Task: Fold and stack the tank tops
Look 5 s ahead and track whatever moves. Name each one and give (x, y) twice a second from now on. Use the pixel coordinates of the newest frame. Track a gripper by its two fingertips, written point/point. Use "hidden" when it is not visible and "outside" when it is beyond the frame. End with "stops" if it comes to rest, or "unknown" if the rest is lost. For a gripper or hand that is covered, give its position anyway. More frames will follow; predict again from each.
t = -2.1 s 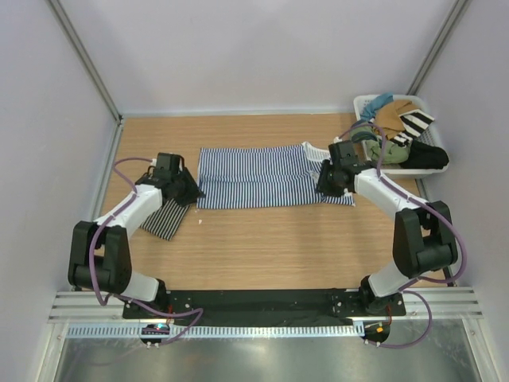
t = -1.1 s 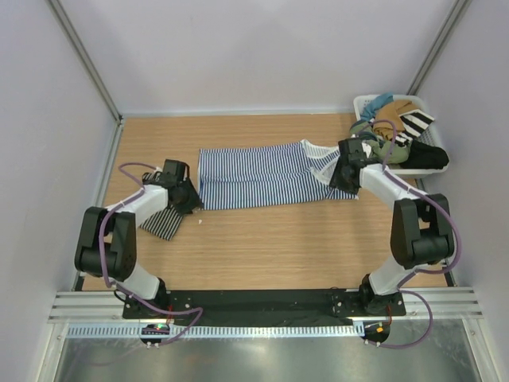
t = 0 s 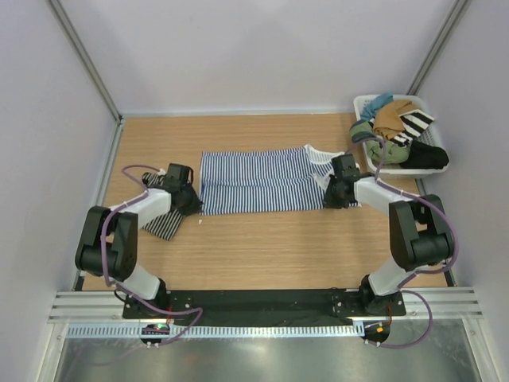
blue and white striped tank top: (273, 181) (280, 192) (288, 204) (289, 206) (289, 206) (289, 206) (289, 207) (288, 210) (287, 215) (286, 219) (285, 222)
robot's left gripper: (201, 210)/(201, 210) (201, 241)/(209, 236) (198, 204)/(212, 196) (199, 174)/(211, 167) (207, 177)/(218, 171) (216, 176)/(217, 176) (213, 171)/(213, 171) (210, 187)/(210, 187) (209, 196)/(209, 196) (208, 218)/(209, 218) (208, 229)/(209, 228)
robot's right gripper: (327, 206)/(327, 206) (343, 227)/(347, 229) (330, 196)/(337, 199) (320, 167)/(330, 170) (320, 165)/(321, 166) (320, 166)/(320, 166) (323, 166)/(323, 166) (327, 180)/(327, 180) (329, 195)/(329, 195) (331, 217)/(331, 217) (332, 224)/(336, 226)

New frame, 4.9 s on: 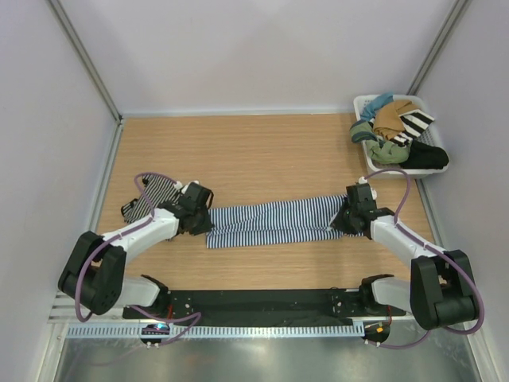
blue and white striped tank top: (285, 222) (285, 220) (285, 214) (285, 211) (285, 209) (285, 204) (281, 196) (280, 194) (279, 194) (280, 194) (281, 197)
robot's left gripper: (208, 229)/(209, 229) (204, 235)/(210, 233) (197, 232)/(215, 225) (210, 221)/(218, 218) (213, 221)/(213, 221) (234, 249)/(234, 249) (241, 267)/(258, 264) (234, 260)/(250, 253) (235, 247)/(252, 241) (257, 245)/(259, 244) (265, 256)/(273, 253)
robot's right gripper: (332, 224)/(335, 226) (335, 219)/(335, 219) (337, 196)/(342, 198) (335, 205)/(347, 213) (335, 201)/(339, 204) (320, 171)/(321, 172) (301, 145)/(305, 148) (292, 141)/(305, 147) (305, 188)/(315, 192) (302, 229)/(310, 232) (300, 248)/(309, 251)

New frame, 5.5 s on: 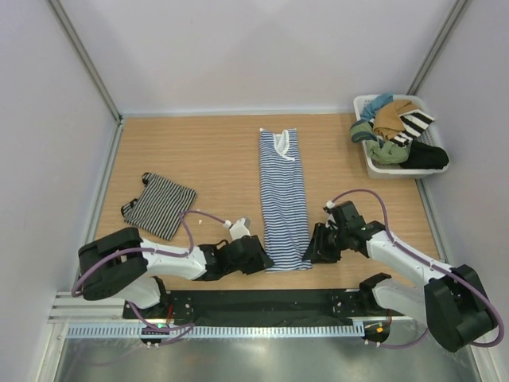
blue and white striped tank top: (283, 201) (283, 201) (281, 203) (279, 199) (279, 191) (279, 184) (280, 177) stops
robot's left gripper: (267, 264)/(273, 262) (264, 268)/(271, 266) (264, 270)/(264, 270) (257, 265)/(257, 265) (250, 227)/(250, 227) (254, 195)/(254, 195) (258, 183)/(258, 183) (257, 176)/(258, 176) (253, 172)/(259, 170) (246, 170)/(260, 166) (251, 165)/(263, 163)
robot's right gripper: (303, 258)/(310, 261) (306, 263)/(313, 265) (308, 265)/(308, 265) (305, 252)/(305, 252) (300, 226)/(300, 226) (301, 197)/(301, 197) (303, 186)/(303, 186) (300, 178)/(300, 178) (294, 170)/(305, 175) (295, 163)/(306, 167) (292, 169)/(301, 171)

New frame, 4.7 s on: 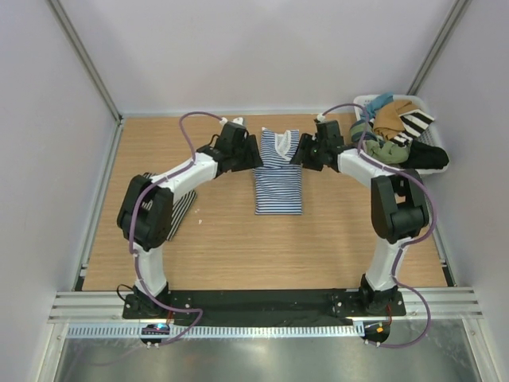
robot's left gripper: (249, 166)/(262, 163) (252, 167)/(264, 165) (256, 168)/(265, 167) (256, 169)/(263, 168) (256, 169)/(262, 169) (256, 170)/(262, 169) (259, 168)/(260, 168) (260, 165)/(260, 165) (264, 162)/(264, 162) (251, 168)/(265, 167) (259, 188)/(263, 187)
robot's right gripper: (291, 162)/(303, 166) (292, 171)/(300, 173) (289, 171)/(300, 174) (290, 174)/(301, 174) (294, 169)/(300, 169) (292, 171)/(298, 171) (294, 174)/(294, 174) (298, 166)/(298, 166) (301, 169)/(301, 169) (297, 168)/(308, 169) (291, 193)/(292, 193)

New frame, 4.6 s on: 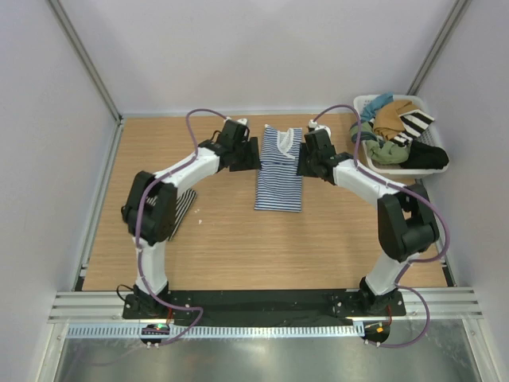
blue and white striped tank top: (280, 169) (281, 170) (282, 170) (282, 170) (282, 170) (279, 186) (276, 203) (275, 214) (274, 218) (274, 220) (272, 214)
robot's left gripper: (248, 169)/(262, 167) (261, 193)/(264, 192) (255, 206)/(259, 205) (257, 209)/(270, 208) (264, 208)/(265, 208) (263, 227)/(263, 227) (262, 238)/(262, 238) (262, 249)/(262, 249) (266, 255)/(267, 255) (270, 255)/(271, 255) (271, 246)/(271, 246)
robot's right gripper: (298, 170)/(307, 171) (290, 200)/(291, 200) (298, 205)/(305, 207) (303, 207)/(312, 210) (301, 210)/(301, 210) (304, 222)/(304, 222) (304, 233)/(304, 233) (307, 241)/(307, 241) (309, 234)/(309, 234) (312, 231)/(312, 231) (308, 217)/(308, 217)

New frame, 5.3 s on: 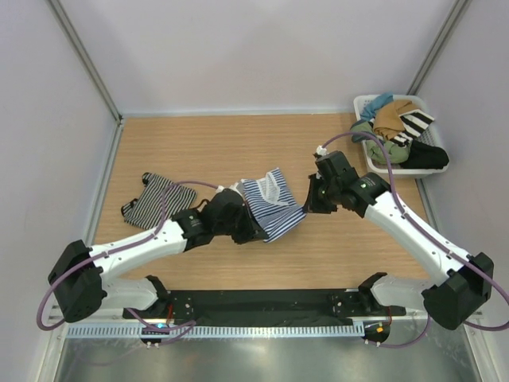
blue and white striped tank top: (270, 206) (270, 201) (273, 221) (276, 220) (271, 205) (265, 189) (259, 173) (259, 171) (259, 173) (269, 215) (271, 220)
robot's left gripper: (268, 236)/(268, 236) (265, 228)/(265, 228) (273, 256)/(273, 256) (274, 245)/(274, 245) (265, 222)/(265, 222) (257, 189)/(258, 188) (237, 161)/(239, 155) (225, 160)/(236, 142) (226, 173)/(239, 162) (233, 197)/(248, 190) (232, 201)/(248, 197)
robot's right gripper: (305, 209)/(305, 209) (302, 205)/(302, 205) (312, 231)/(312, 231) (311, 219)/(311, 219) (300, 196)/(300, 196) (287, 167)/(287, 167) (265, 140)/(273, 143) (267, 144)/(279, 147) (270, 173)/(276, 175) (280, 217)/(289, 219) (284, 199)/(293, 199)

